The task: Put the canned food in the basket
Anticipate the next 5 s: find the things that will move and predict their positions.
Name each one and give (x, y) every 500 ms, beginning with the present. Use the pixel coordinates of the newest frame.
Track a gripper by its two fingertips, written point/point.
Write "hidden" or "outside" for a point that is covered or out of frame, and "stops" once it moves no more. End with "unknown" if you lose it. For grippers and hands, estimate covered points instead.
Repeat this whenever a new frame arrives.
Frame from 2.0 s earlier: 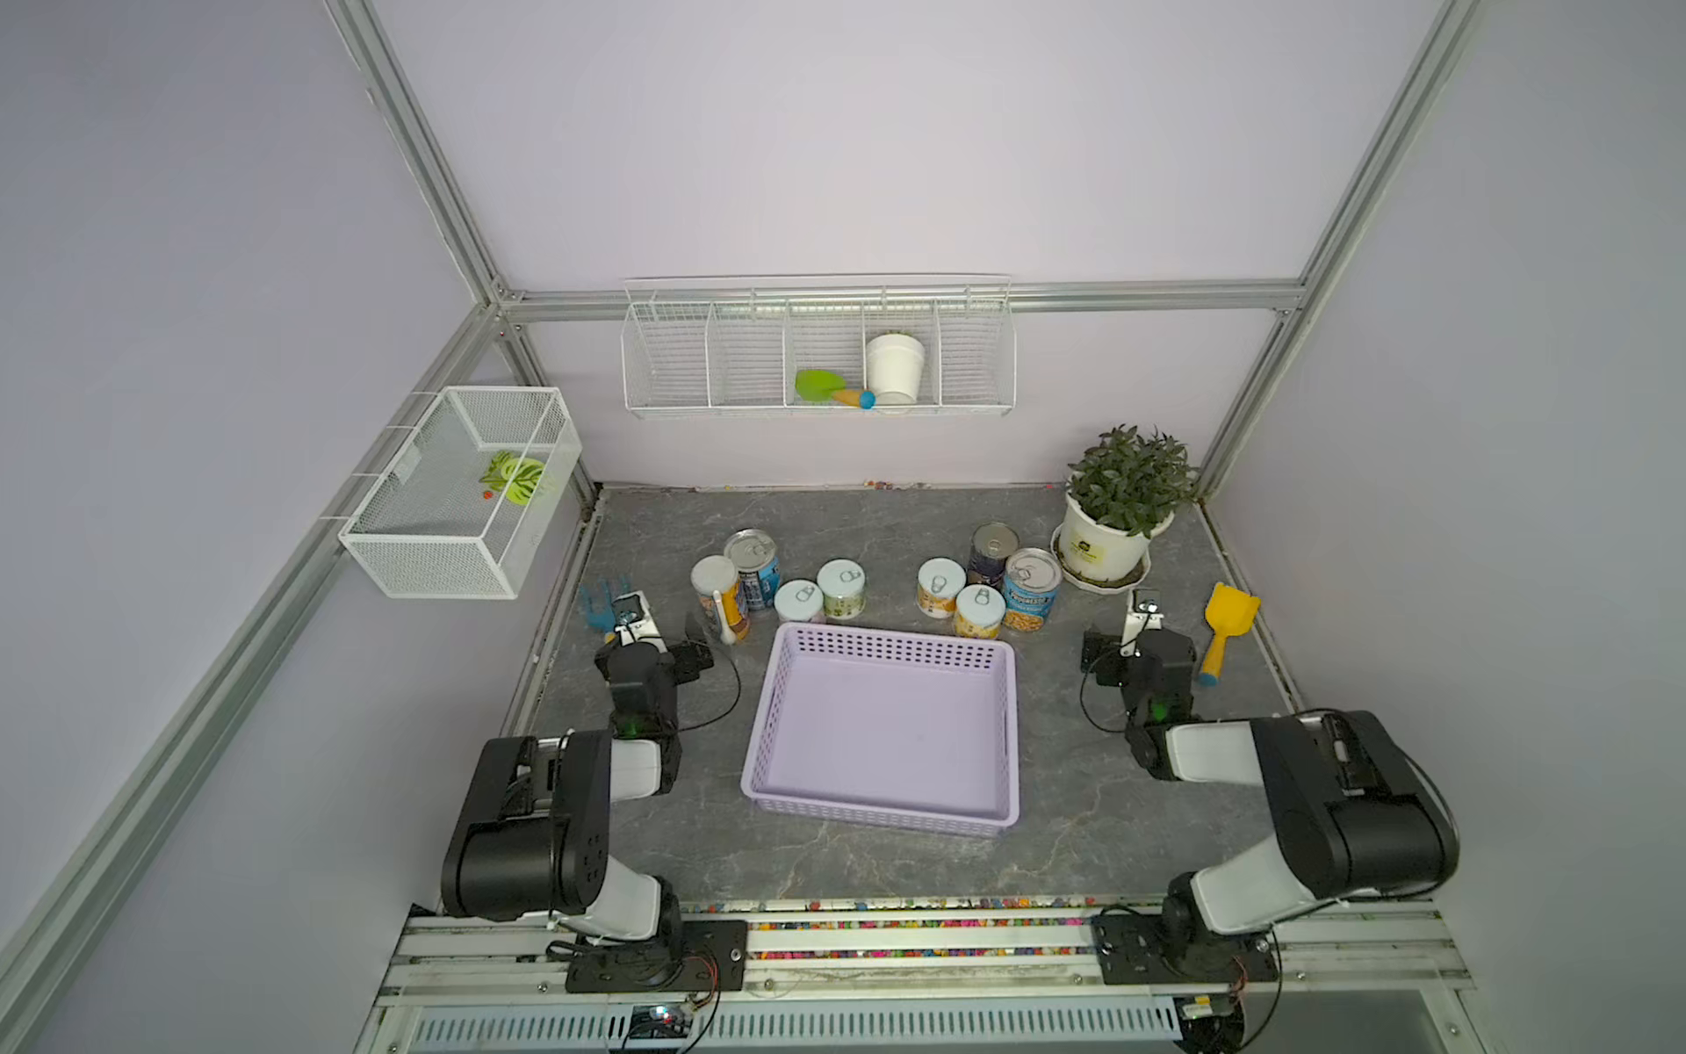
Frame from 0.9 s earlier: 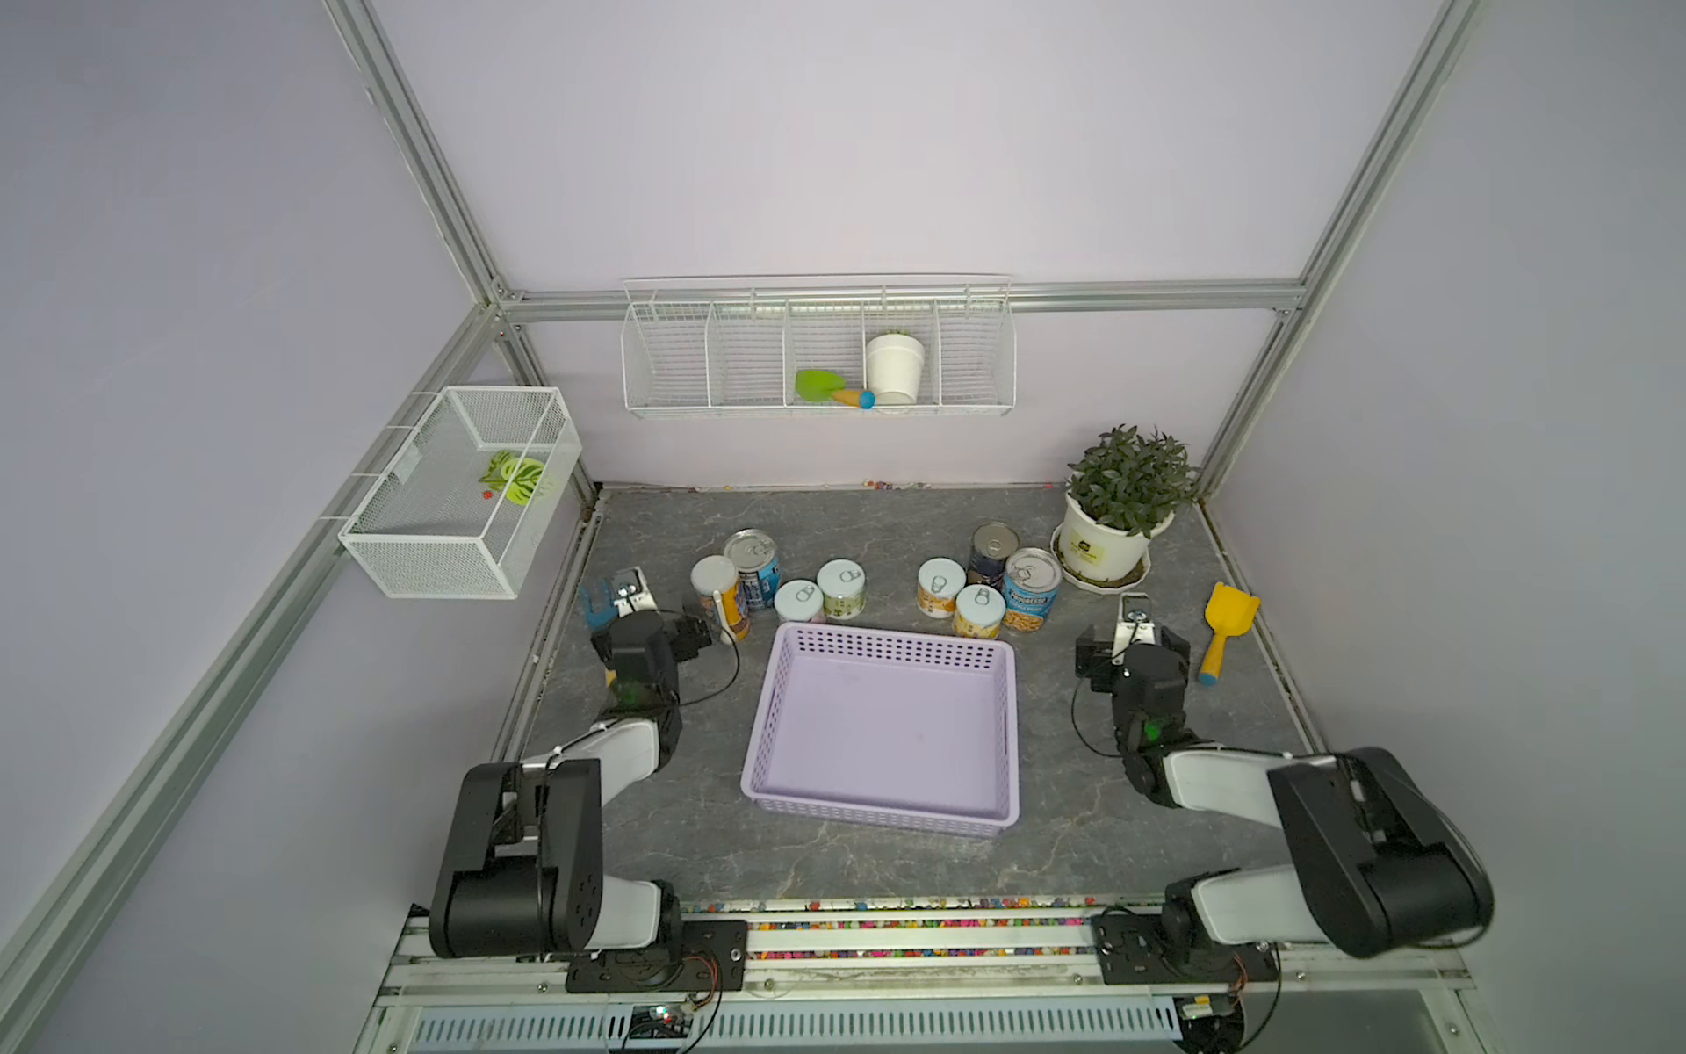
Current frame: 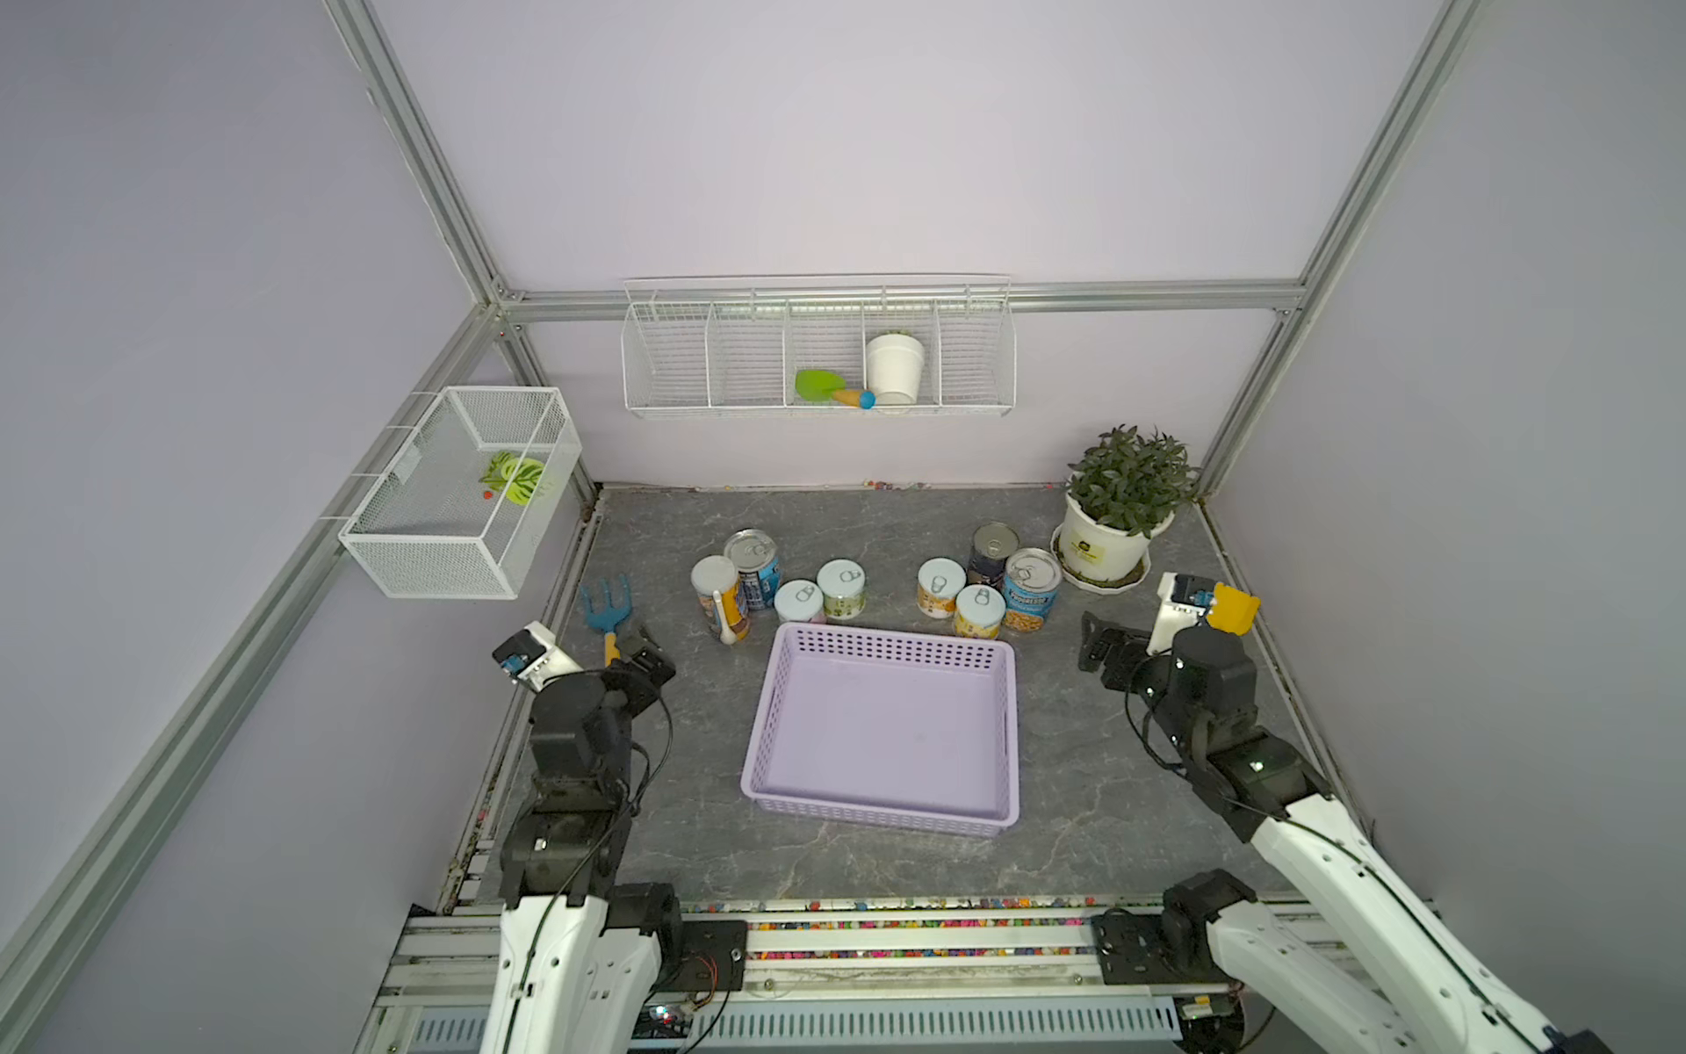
left gripper: (666, 659)/(637, 632) (666, 677)/(635, 646) (698, 664)/(666, 635) (712, 667)/(683, 638) stops
right gripper: (1080, 653)/(1093, 614) (1051, 606)/(1064, 569) (1030, 564)/(1051, 535) (995, 652)/(1012, 627) (996, 705)/(1017, 698) (985, 694)/(1007, 690) (964, 670)/(988, 667) (959, 660)/(983, 657) (963, 656)/(987, 654) (992, 622)/(1006, 585) (1059, 576)/(1075, 540)

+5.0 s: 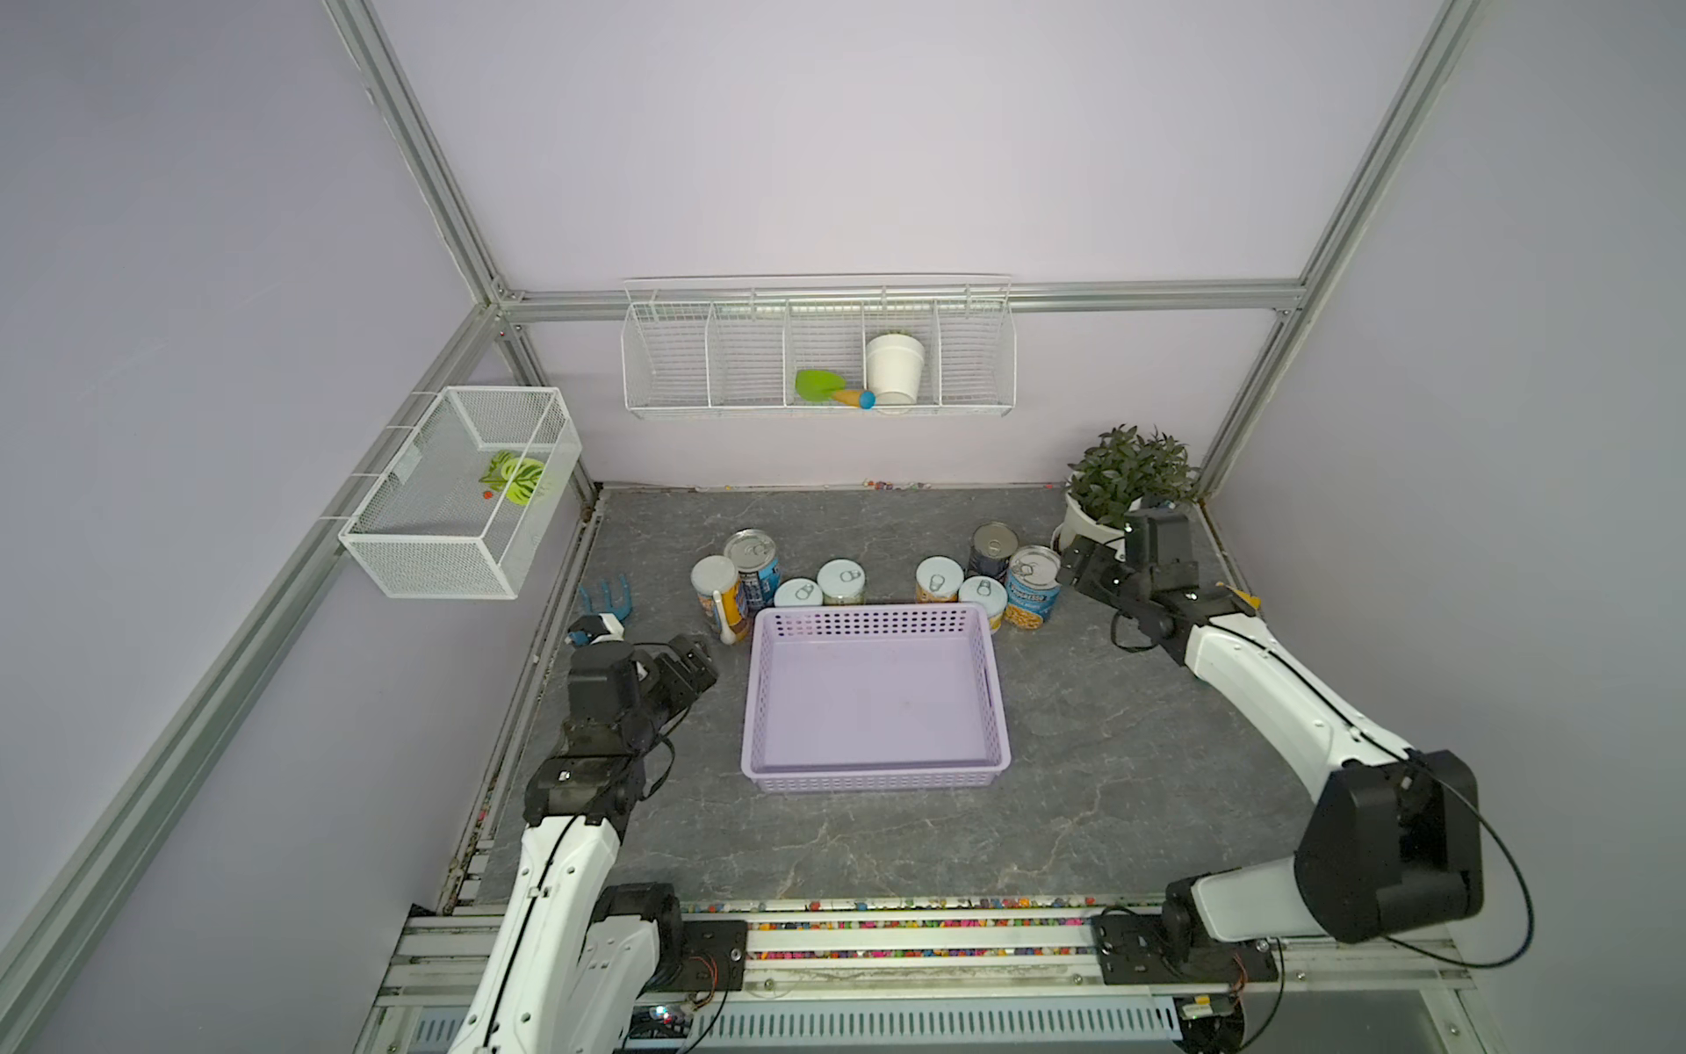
large blue and orange can: (1033, 588) (1033, 588) (1033, 588) (1033, 588) (1030, 586) (1027, 585) (1034, 587) (1050, 591) (1034, 587) (988, 609) (950, 629)
right gripper: (1062, 577)/(1078, 540) (1027, 567)/(1046, 532) (1009, 569)/(1049, 548) (1006, 574)/(1054, 567) (1003, 577)/(1053, 572) (998, 580)/(1051, 580) (1005, 581)/(1061, 581) (1021, 585)/(1076, 585) (1008, 582)/(1061, 582) (962, 605)/(1016, 604) (924, 626)/(979, 623)

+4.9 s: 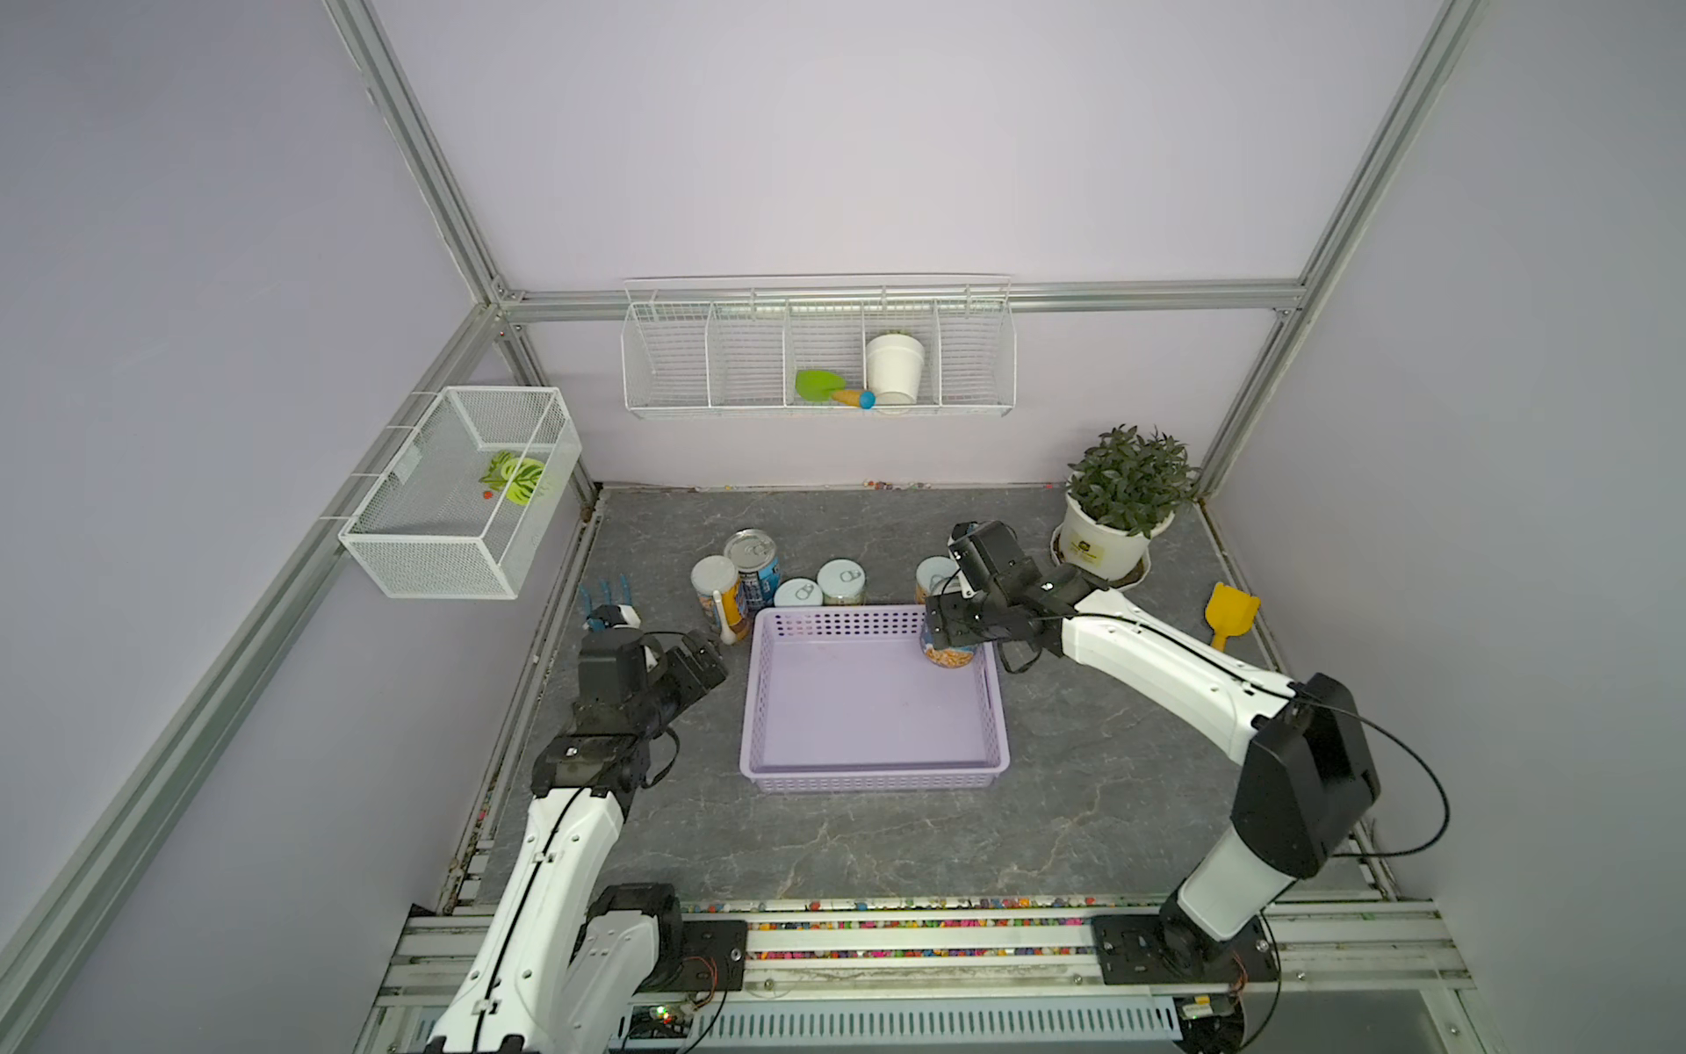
tall white and yellow can: (719, 598) (719, 598) (719, 598) (719, 598) (719, 598) (719, 598) (719, 598) (719, 598) (719, 598) (715, 604) (743, 630)
left gripper: (724, 672)/(698, 635) (724, 672)/(698, 635) (724, 671)/(698, 634) (724, 669)/(698, 632) (724, 667)/(698, 630) (741, 624)/(714, 587) (759, 590)/(730, 556) (748, 603)/(703, 603) (746, 596)/(701, 603) (744, 603)/(695, 605) (772, 632)/(722, 630)
right gripper: (925, 624)/(980, 622) (920, 634)/(977, 630) (918, 637)/(974, 631) (923, 630)/(972, 621) (927, 622)/(969, 611) (968, 647)/(996, 622) (1001, 667)/(1017, 630) stops

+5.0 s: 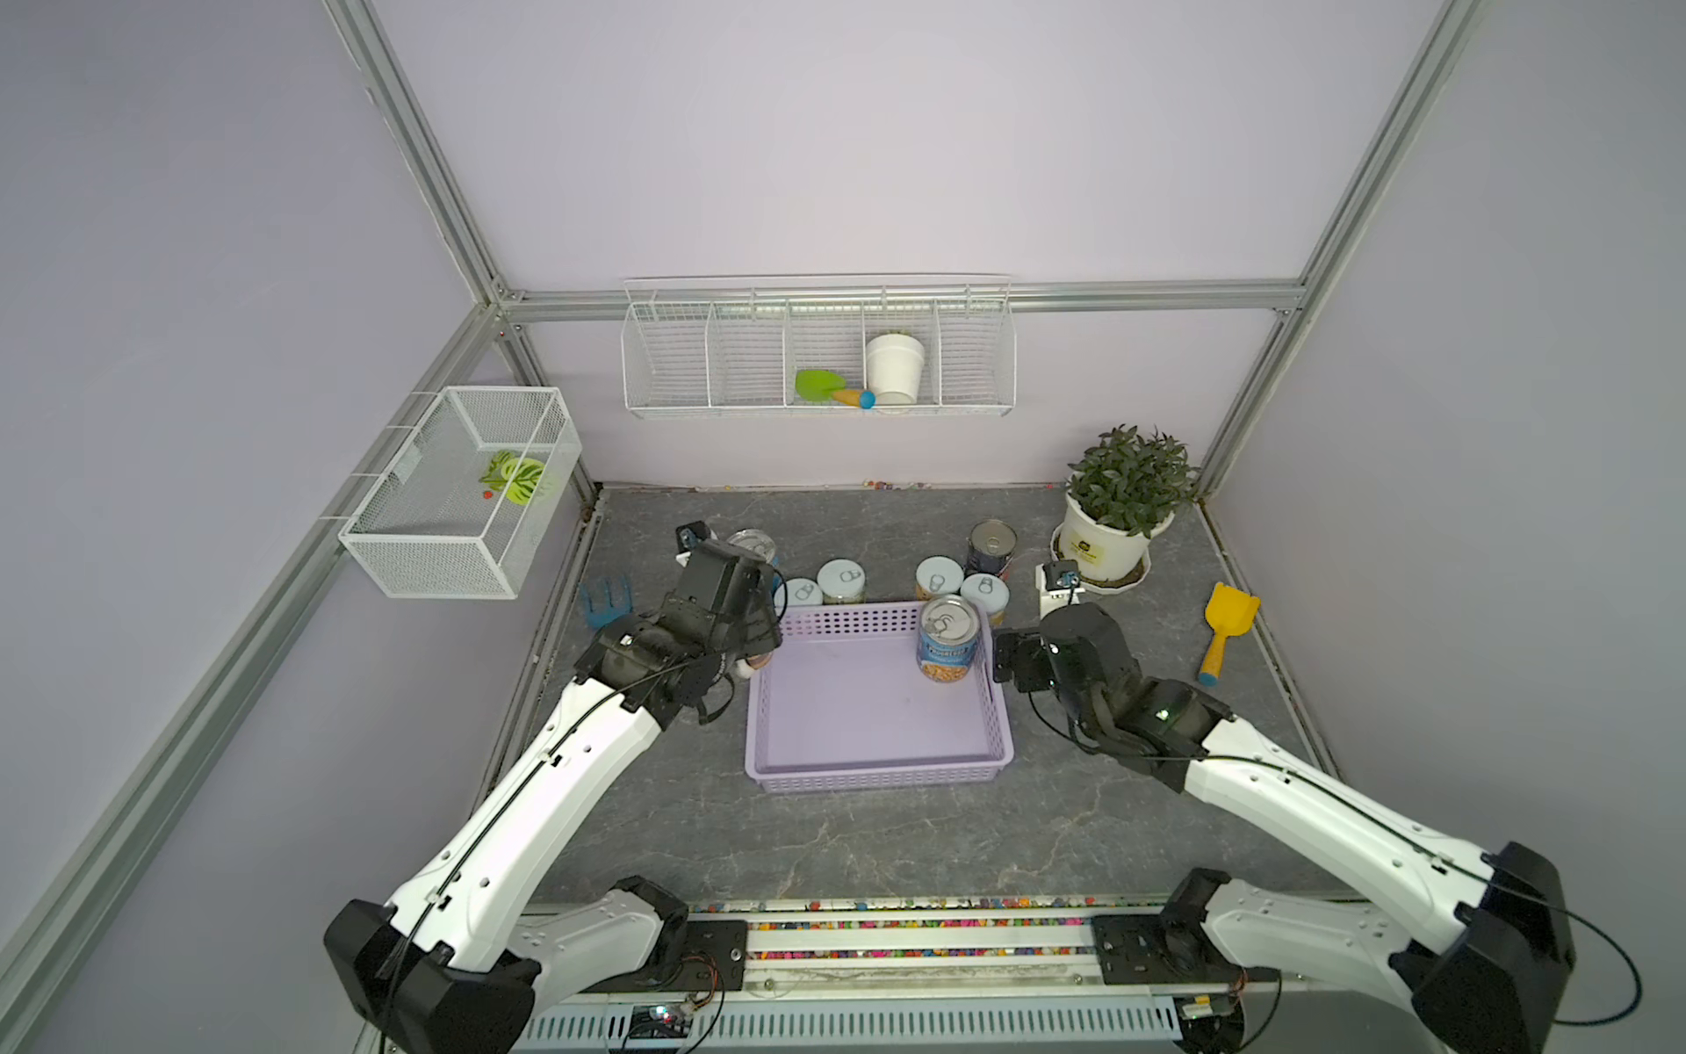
tall white and yellow can: (743, 630) (793, 656) (809, 651) (800, 643) (790, 635) stops
left gripper: (772, 632)/(722, 630) (819, 661)/(772, 659) (835, 656)/(785, 656) (825, 648)/(776, 651) (814, 640)/(767, 646) (809, 636)/(762, 635) (804, 632)/(757, 625) (777, 646)/(739, 622) (755, 668)/(726, 630) stops
right gripper: (993, 669)/(1009, 632) (993, 669)/(1009, 632) (993, 669)/(1009, 632) (992, 669)/(1008, 632) (991, 669)/(1006, 632) (989, 666)/(1004, 629) (987, 663)/(1002, 626) (992, 652)/(1007, 613) (998, 579)/(1018, 546) (964, 526)/(1005, 519) (961, 537)/(1010, 532)

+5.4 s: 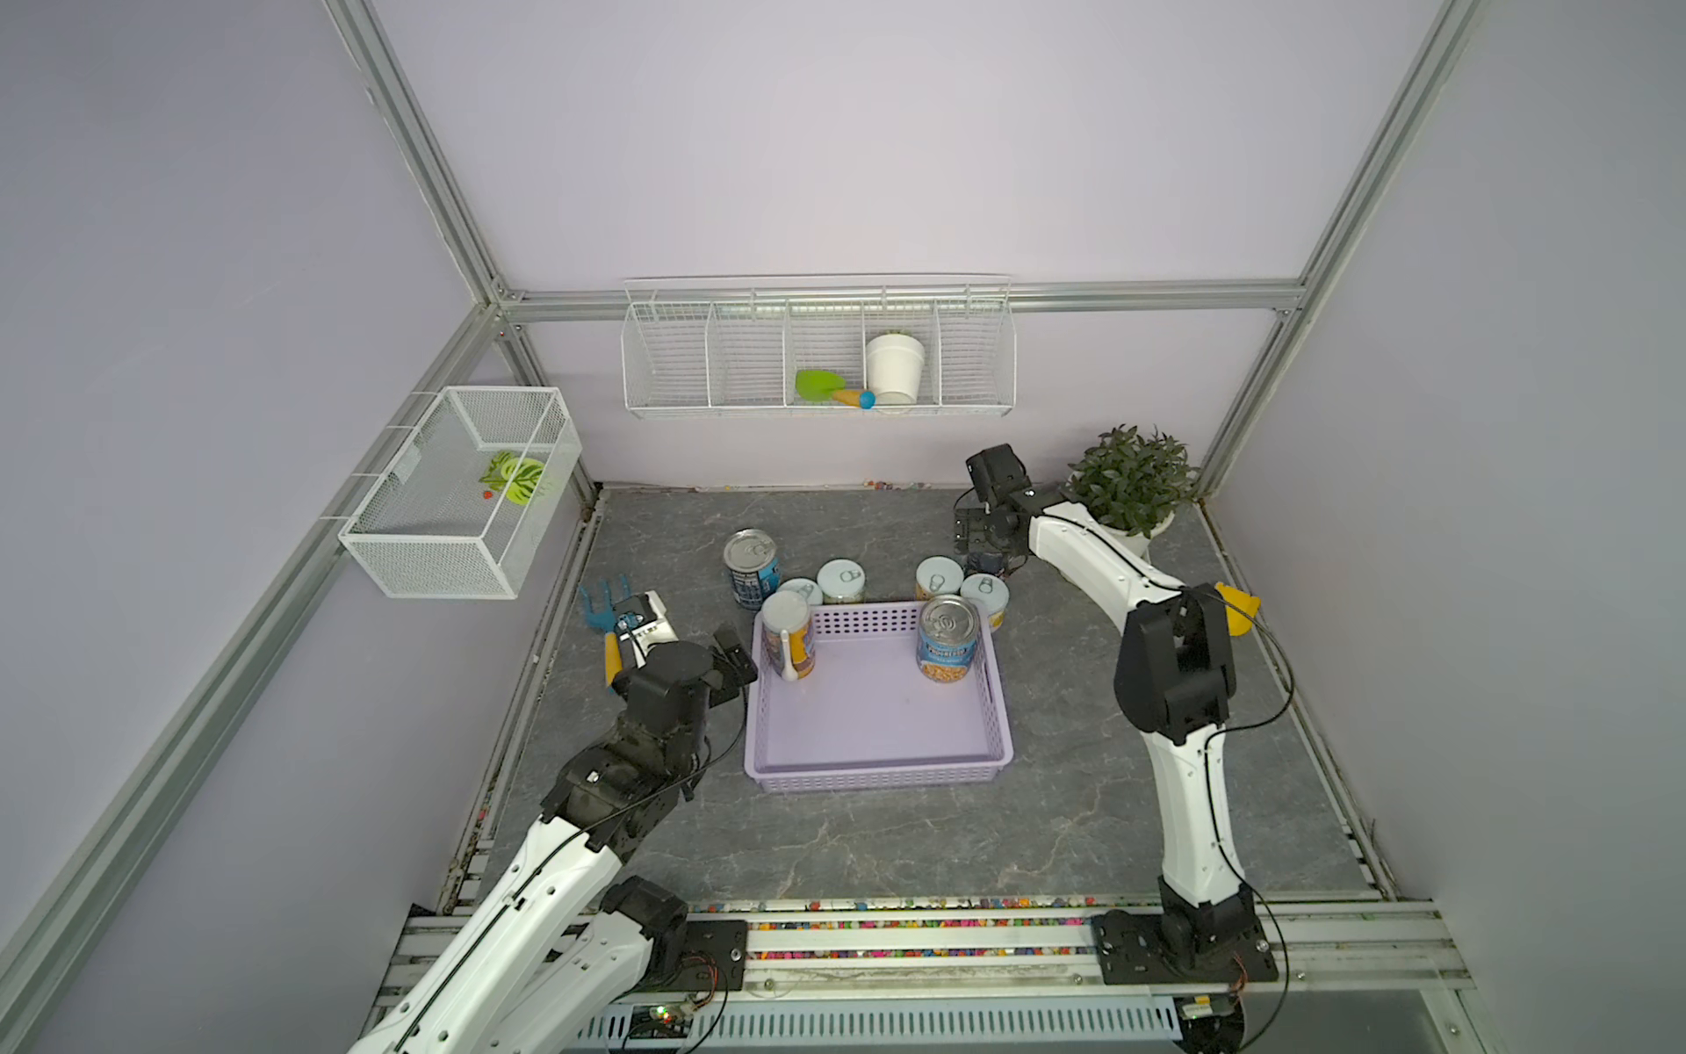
dark can: (988, 551) (988, 552) (993, 552) (1005, 538) (1006, 580) (990, 647) (967, 679) (956, 688) stops
left gripper: (756, 669)/(727, 630) (759, 669)/(732, 631) (768, 665)/(742, 630) (771, 658)/(747, 622) (753, 632)/(728, 597) (744, 593)/(718, 555) (749, 575)/(722, 536) stops
right gripper: (959, 545)/(1014, 543) (962, 550)/(1014, 548) (971, 549)/(1020, 548) (985, 534)/(1030, 534) (987, 582)/(1028, 576) (969, 652)/(1011, 643) (945, 684)/(990, 676) (932, 692)/(979, 686) (925, 690)/(973, 685) (917, 685)/(969, 680) (913, 678)/(973, 672)

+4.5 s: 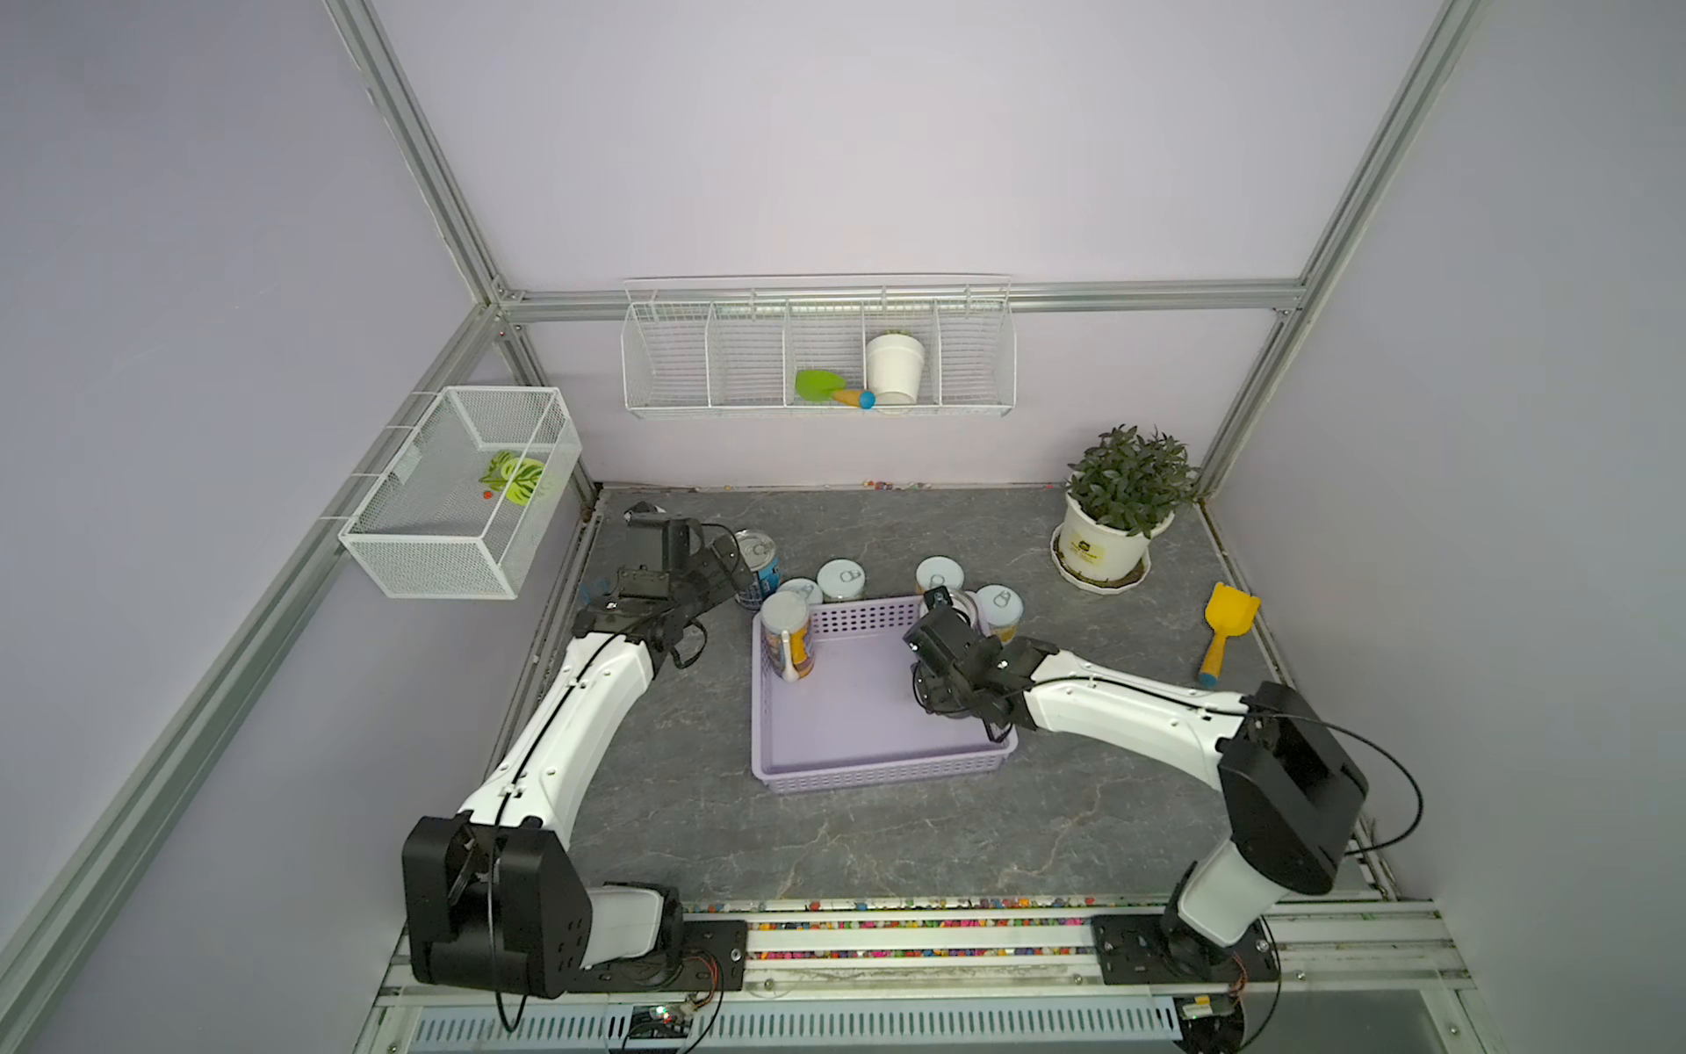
blue can with silver lid: (753, 569) (753, 569) (753, 569) (753, 569) (753, 569) (753, 569) (750, 571) (734, 580) (719, 589) (727, 624) (762, 682)
left gripper: (751, 574)/(724, 535) (755, 574)/(728, 535) (762, 570)/(734, 533) (773, 562)/(733, 550) (778, 561)/(729, 565) (780, 567)/(727, 572) (777, 572)/(724, 579) (762, 580)/(708, 586) (748, 589)/(693, 592) (756, 627)/(700, 623) (791, 688)/(736, 682)
right gripper: (917, 685)/(969, 680) (913, 678)/(973, 672) (923, 665)/(976, 655) stops

